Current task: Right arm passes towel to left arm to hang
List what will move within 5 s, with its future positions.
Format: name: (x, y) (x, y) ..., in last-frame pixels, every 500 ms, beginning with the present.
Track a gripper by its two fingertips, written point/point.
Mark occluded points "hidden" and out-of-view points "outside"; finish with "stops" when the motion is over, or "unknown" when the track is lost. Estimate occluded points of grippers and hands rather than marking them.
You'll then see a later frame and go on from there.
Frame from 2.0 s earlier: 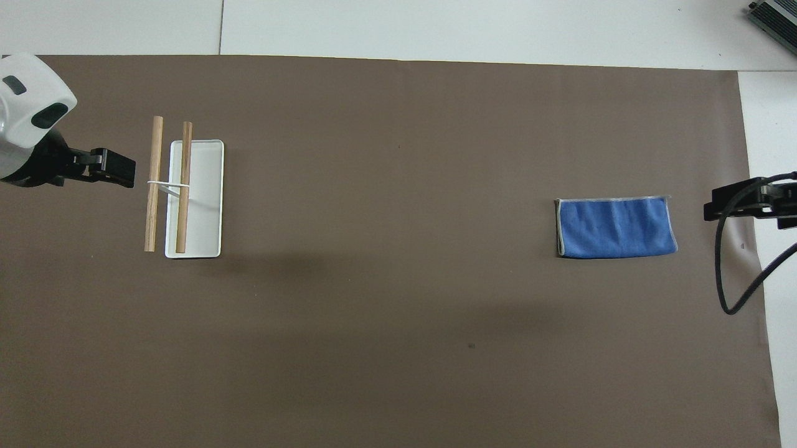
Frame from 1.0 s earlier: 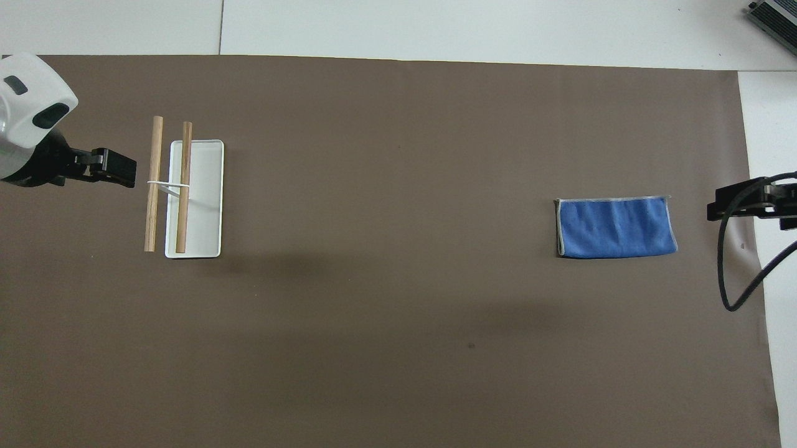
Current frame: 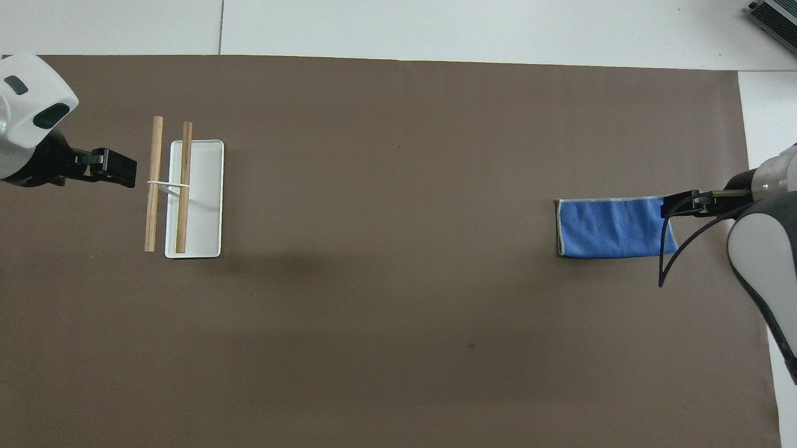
blue towel: (616, 228) (616, 228) (616, 228) (616, 227) (616, 224) (614, 219) (596, 200) (547, 193) (498, 183) (448, 185) (393, 211)
robot's left gripper: (129, 180)/(63, 178) (129, 180)/(63, 178) (129, 180)/(63, 179) (129, 180)/(63, 179) (129, 180)/(63, 179) (129, 180)/(63, 179) (132, 179)/(66, 181) (154, 160)/(97, 183) (217, 129)/(186, 177) (295, 105)/(291, 167) (362, 120)/(360, 178)
robot's right gripper: (720, 212)/(667, 210) (677, 210)/(630, 209) (653, 213)/(610, 214) (640, 221)/(598, 222) (625, 219)/(607, 220) (618, 214)/(616, 214) (606, 194)/(605, 194) (561, 188)/(559, 187) (507, 181)/(505, 179) (471, 170)/(470, 168) (413, 199)/(412, 197)

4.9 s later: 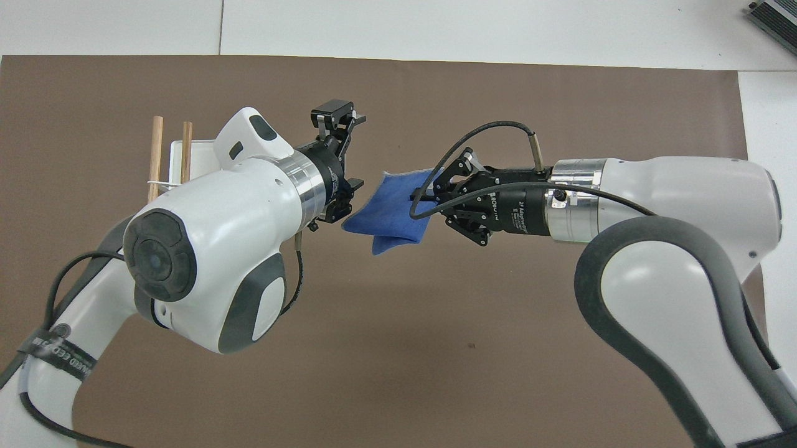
blue towel: (394, 210) (389, 215) (394, 212) (394, 212) (394, 212) (394, 212) (394, 212) (395, 215) (390, 219) (326, 207) (233, 200)
robot's left gripper: (359, 118)/(358, 177) (363, 126)/(361, 183) (342, 131)/(339, 190) (348, 164)/(339, 225) (364, 187)/(351, 247) (364, 186)/(353, 245) (363, 198)/(359, 226) (363, 210)/(362, 211) (349, 198)/(349, 200) (292, 175)/(291, 177) (198, 175)/(198, 177)
robot's right gripper: (415, 198)/(414, 195) (410, 201)/(409, 199) (416, 197)/(415, 195) (416, 197)/(415, 195) (416, 198)/(415, 195) (416, 198)/(415, 195) (416, 198)/(415, 195) (417, 199)/(417, 196) (423, 203)/(419, 191) (489, 213)/(459, 167) (580, 221)/(535, 188)

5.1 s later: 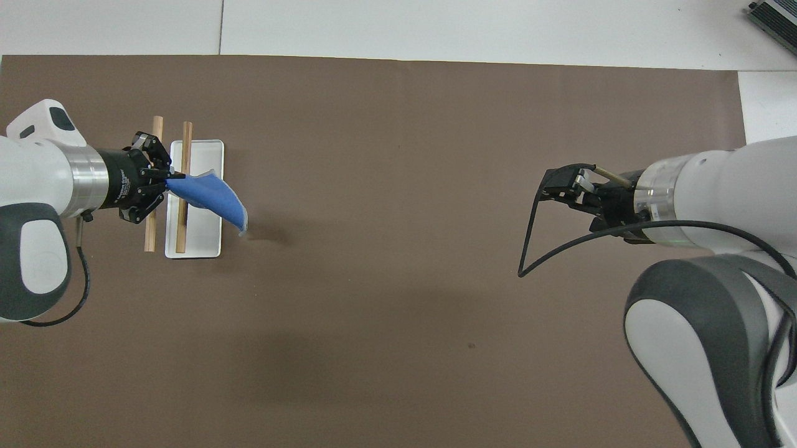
blue towel: (213, 199) (163, 156) (156, 155) (159, 159) (166, 160) (181, 159) stops
robot's left gripper: (181, 175)/(181, 176) (98, 136)/(98, 137) (85, 137)/(85, 138) (82, 156)/(82, 157) (92, 158)/(93, 170) (75, 145)/(68, 189) (22, 147)/outside (45, 165)/outside (106, 171)/(48, 188) (90, 189)/(21, 206) (119, 192)/(52, 210)
robot's right gripper: (590, 222)/(541, 192) (638, 216)/(580, 200) (696, 205)/(628, 196) (742, 200)/(671, 192) (741, 199)/(671, 191) (744, 202)/(675, 195) (748, 206)/(679, 201) (759, 212)/(691, 207) stops

